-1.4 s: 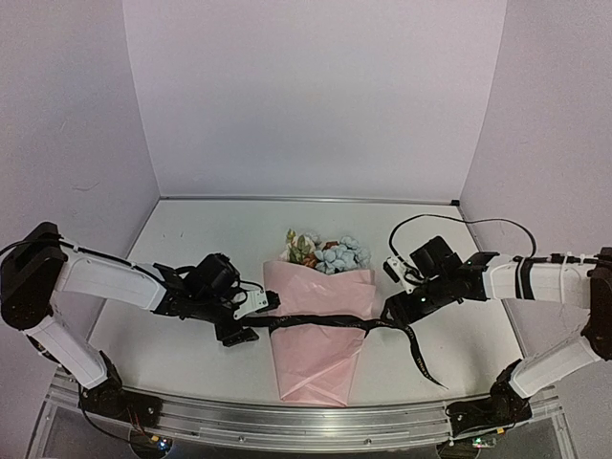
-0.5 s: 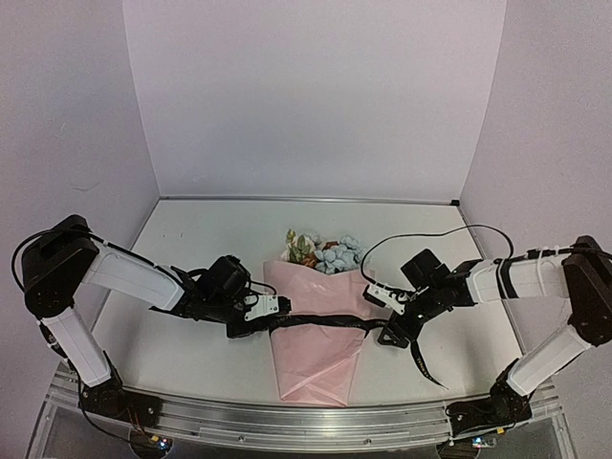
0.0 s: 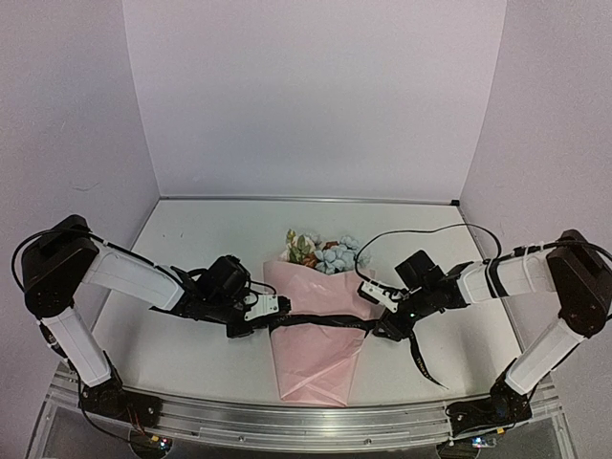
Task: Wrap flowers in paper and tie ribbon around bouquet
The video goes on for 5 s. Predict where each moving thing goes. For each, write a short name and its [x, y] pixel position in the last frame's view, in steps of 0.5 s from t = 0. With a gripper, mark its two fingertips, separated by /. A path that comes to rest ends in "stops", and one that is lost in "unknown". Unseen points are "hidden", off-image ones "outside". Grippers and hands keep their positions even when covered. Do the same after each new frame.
bouquet in pink paper: [319, 315] [318, 305] [316, 295] [310, 281] [309, 284] [310, 287] [313, 292] [315, 296] stops
black printed ribbon: [330, 321] [325, 312] [320, 302] [312, 285] [312, 288] [313, 291] [318, 298] [324, 308] stops
left gripper: [269, 324]/[268, 320] [242, 300]/[240, 296] [216, 276]/[213, 272] [181, 252]/[179, 248] [171, 260]/[169, 256] [169, 259]/[166, 254] [184, 255]/[180, 251] [217, 255]/[212, 251] [239, 275]/[233, 271] [236, 291]/[231, 284] [243, 284]/[239, 279]
right gripper: [373, 332]/[377, 323] [392, 324]/[395, 317] [412, 317]/[414, 310] [429, 306]/[431, 300] [443, 309]/[444, 302] [451, 315]/[452, 307] [450, 319]/[455, 313] [435, 314]/[447, 313] [418, 306]/[435, 307] [407, 302]/[426, 305] [397, 302]/[416, 306]

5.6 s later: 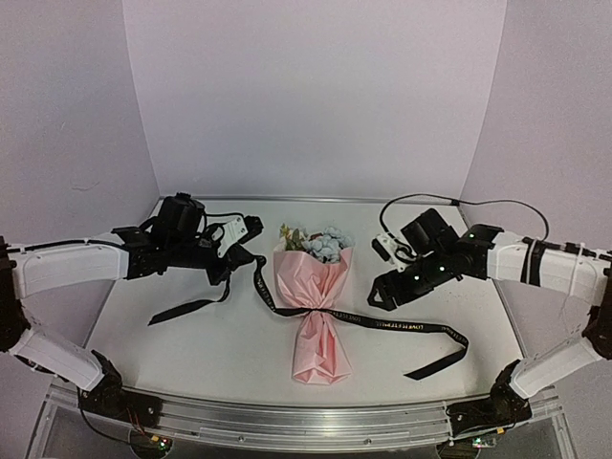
black printed ribbon: [326, 312] [328, 312] [327, 313] [327, 313] [331, 316] [333, 319] [334, 322] [333, 323] [331, 322] [328, 319] [321, 318]
left gripper: [256, 259]/[253, 256] [250, 270]/[247, 267] [243, 262]/[240, 259] [251, 271]/[249, 268] [293, 292]/[290, 289] [323, 309]/[321, 306] [332, 324]/[329, 320] [335, 330]/[333, 323] [333, 325]/[331, 310] [329, 304]/[324, 276] [318, 300]/[313, 271]
right gripper: [368, 302]/[388, 310] [292, 296]/[314, 308] [252, 291]/[275, 307] [272, 289]/[276, 295] [313, 304]/[317, 309] [345, 318]/[348, 323] [379, 323]/[385, 336] [422, 333]/[434, 343] [448, 347]/[460, 348] [434, 323]/[440, 327] [389, 313]/[394, 316]

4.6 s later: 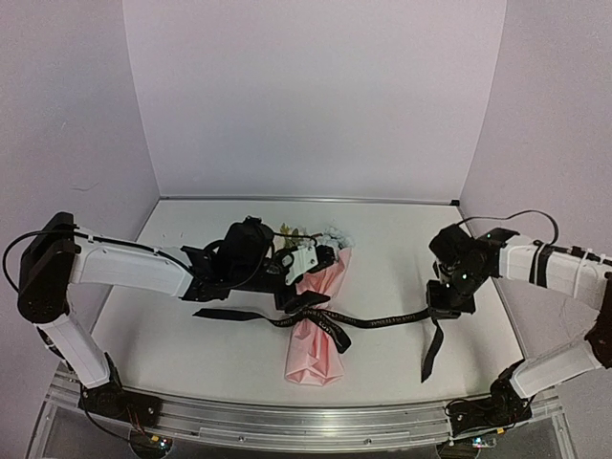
black printed ribbon: [326, 318] [320, 318] [315, 317] [315, 318] [311, 319] [307, 322] stops
left gripper: [331, 298]/[324, 268] [315, 301]/[310, 272] [298, 303]/[296, 275] [320, 319]/[318, 294] [327, 311]/[326, 298] [325, 310]/[322, 306] [319, 316]/[317, 312] [318, 317]/[317, 313] stops
right gripper: [428, 312]/[433, 316] [379, 313]/[384, 316] [330, 314]/[335, 317] [325, 315]/[330, 317] [338, 328]/[343, 331] [357, 345]/[361, 350] [344, 333]/[352, 337] [348, 337]/[355, 342] [350, 340]/[357, 344] stops

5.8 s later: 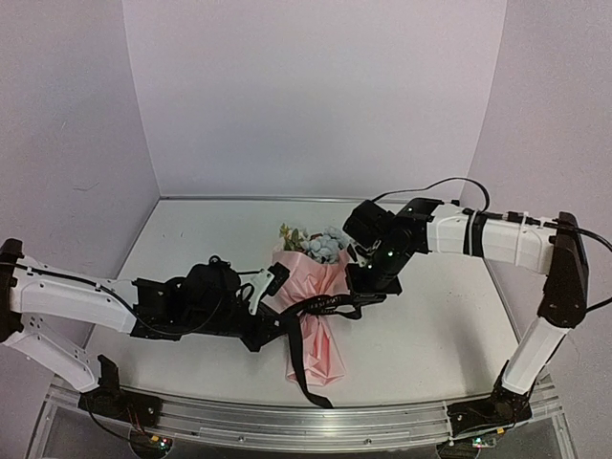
black printed ribbon: [295, 315] [302, 314] [316, 311] [314, 307] [310, 306] [311, 308] [312, 310] [312, 313] [312, 316] stops
left gripper: [295, 324]/[293, 320] [317, 330]/[315, 325] [366, 295]/[364, 290] [356, 271]/[354, 267] [329, 256]/[327, 252] [335, 280]/[333, 276] [341, 301]/[339, 297] [348, 318]/[347, 314] [356, 336]/[355, 331] [360, 347]/[358, 341] [339, 321]/[333, 309]
right gripper: [352, 297]/[358, 299] [347, 288]/[353, 291] [343, 284]/[348, 286] [340, 282]/[345, 284] [336, 284]/[341, 286] stops

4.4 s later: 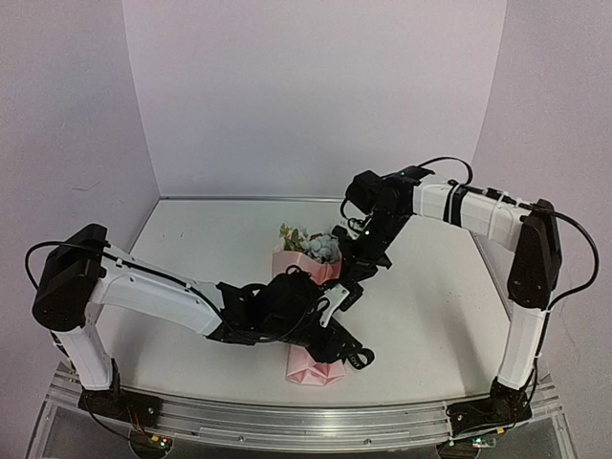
left gripper: [362, 351]/[361, 345] [342, 325]/[336, 313] [323, 301]/[313, 283] [328, 307]/[321, 289] [332, 310]/[327, 292] [339, 308]/[333, 292] [335, 300]/[333, 295] [322, 284]/[320, 279] stops
right gripper: [338, 281]/[343, 283] [336, 282]/[340, 284] [332, 282]/[337, 284] [327, 285]/[331, 287] [323, 287]/[328, 289] [327, 288]/[335, 291] [334, 295]/[353, 301] [326, 299]/[333, 307] [315, 306]/[321, 314] [325, 323]/[333, 332] [324, 326]/[331, 333]

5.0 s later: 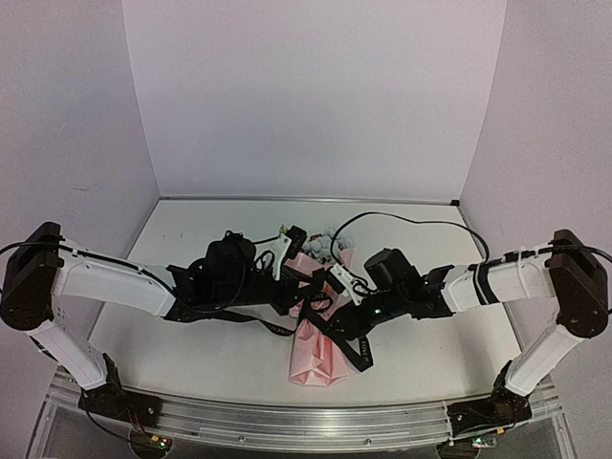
bouquet in pink paper: [316, 302] [317, 307] [318, 307] [317, 314] [317, 321] [317, 322] [316, 319] [314, 315] stops
left gripper: [322, 284]/[320, 279] [322, 283]/[320, 279] [323, 283]/[321, 278] [324, 287]/[322, 282] [324, 290]/[322, 285] [325, 295]/[323, 290] [330, 326]/[327, 321] [331, 346]/[328, 340] [327, 347]/[324, 341] [314, 352]/[312, 345] [302, 352]/[300, 345]
right gripper: [324, 326]/[331, 333] [327, 329]/[333, 335] [330, 325]/[337, 332] [331, 322]/[337, 329] [327, 327]/[333, 332] [320, 325]/[326, 331] [317, 318]/[322, 324] [317, 315]/[322, 321] [317, 315]/[321, 321] [315, 316]/[320, 323] [311, 318]/[316, 325]

